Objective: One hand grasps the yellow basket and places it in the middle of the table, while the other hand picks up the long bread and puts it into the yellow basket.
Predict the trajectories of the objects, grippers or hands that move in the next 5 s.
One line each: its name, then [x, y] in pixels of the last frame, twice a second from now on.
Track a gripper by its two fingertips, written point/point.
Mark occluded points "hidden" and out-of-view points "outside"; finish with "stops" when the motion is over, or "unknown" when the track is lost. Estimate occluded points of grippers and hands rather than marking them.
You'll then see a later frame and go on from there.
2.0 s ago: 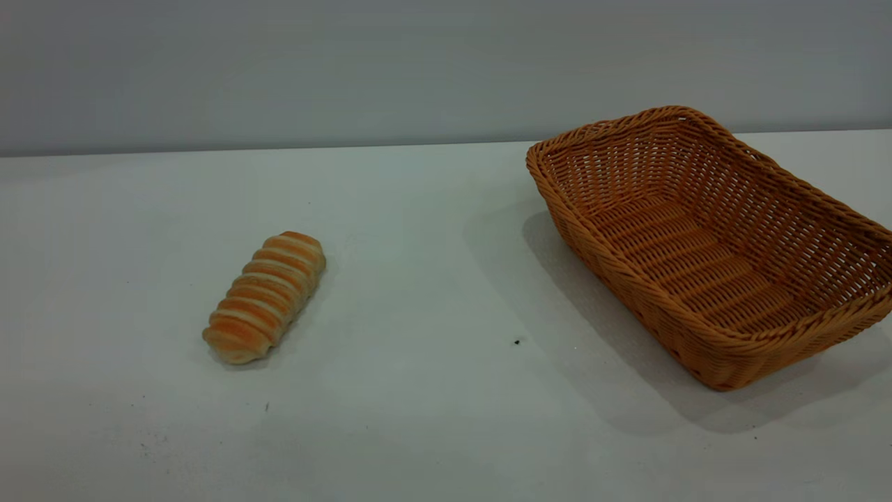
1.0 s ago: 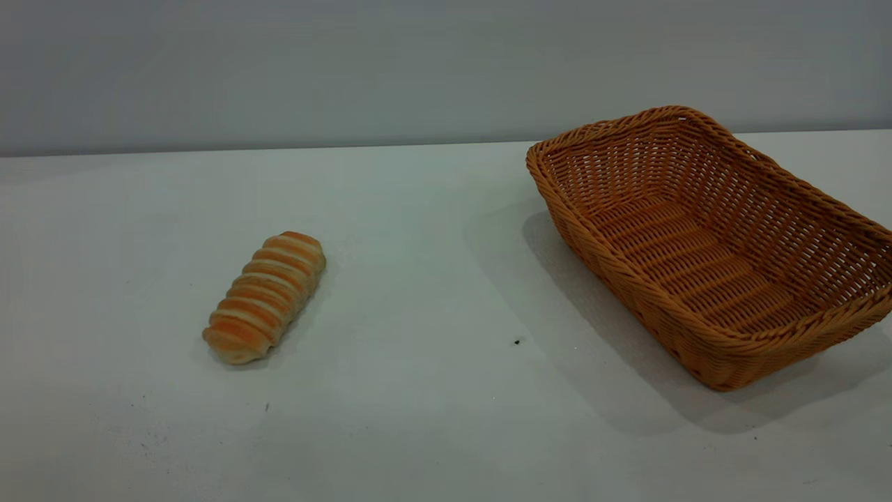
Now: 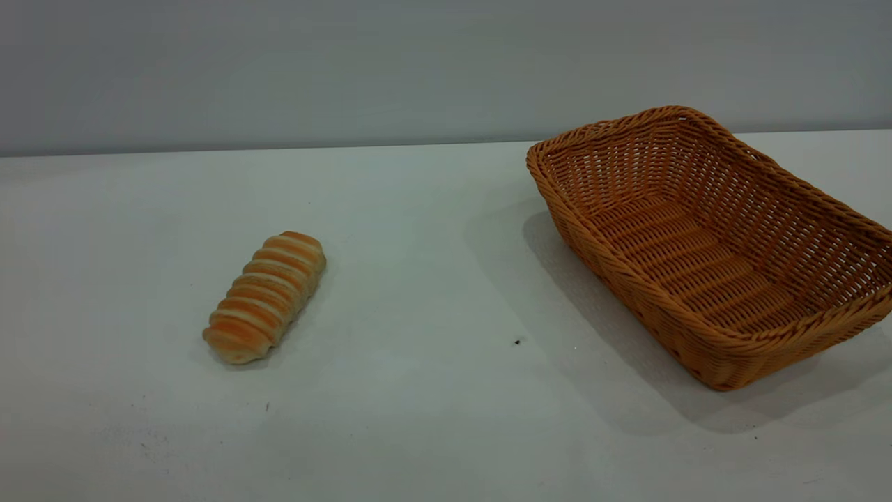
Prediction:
yellow-brown wicker basket: [714, 247] [714, 247] [714, 247] [714, 247] [714, 247] [714, 247] [702, 248] [627, 256] [554, 282] [484, 314] [492, 315]
robot's right gripper: outside outside outside [842, 239]/outside [808, 285]/[884, 324] [798, 291]/[867, 329] [780, 327]/[827, 353] [779, 313]/[791, 319] [743, 299]/[755, 302] [658, 308]/[669, 310] [634, 287]/[703, 296]

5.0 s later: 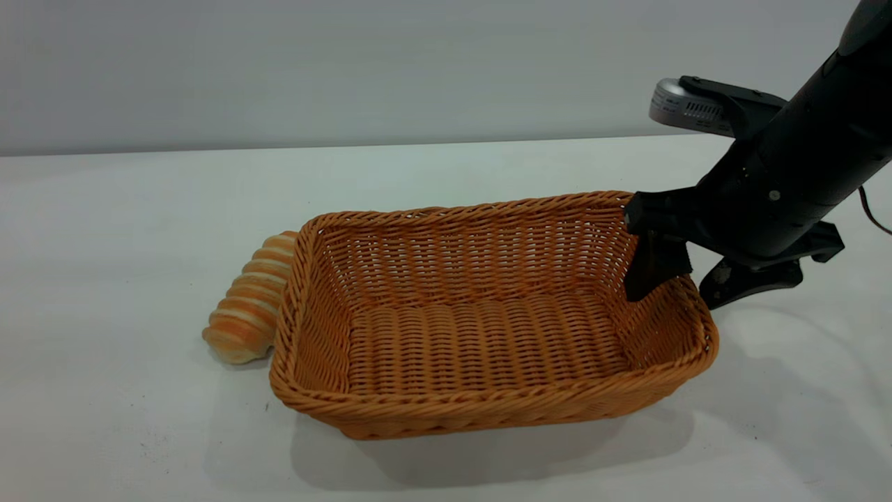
long striped bread: [265, 297] [265, 297] [265, 297] [265, 297] [265, 297] [264, 297] [263, 275] [256, 196] [333, 135] [406, 221] [417, 318]
robot's left gripper: outside outside outside/[31, 236] [65, 253]/[133, 246] [220, 273]/[274, 273] [235, 289]/[286, 292] [252, 297]/[273, 298] [247, 193]/[253, 194] [306, 95]/[312, 96] [414, 217]/[421, 219] [392, 205]/[456, 227]
robot's right gripper: [634, 287]/[703, 296] [657, 164]/[718, 160] [661, 110]/[722, 110] [644, 98]/[703, 99] [643, 98]/[701, 97] [643, 98]/[701, 97] [643, 98]/[701, 97] [643, 98]/[701, 97] [642, 97]/[700, 97] [661, 55]/[720, 49] outside

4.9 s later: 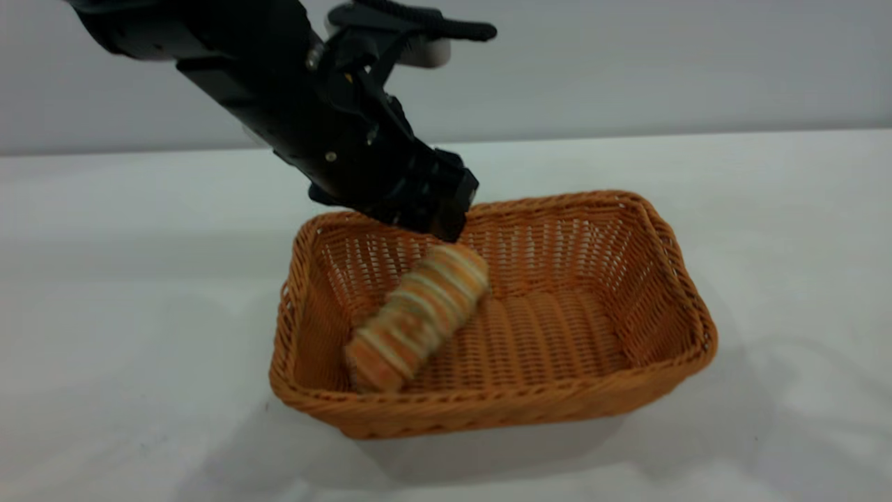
robot's left gripper: [395, 212]/[456, 229] [256, 47]/[312, 72] outside outside outside outside outside outside outside outside outside

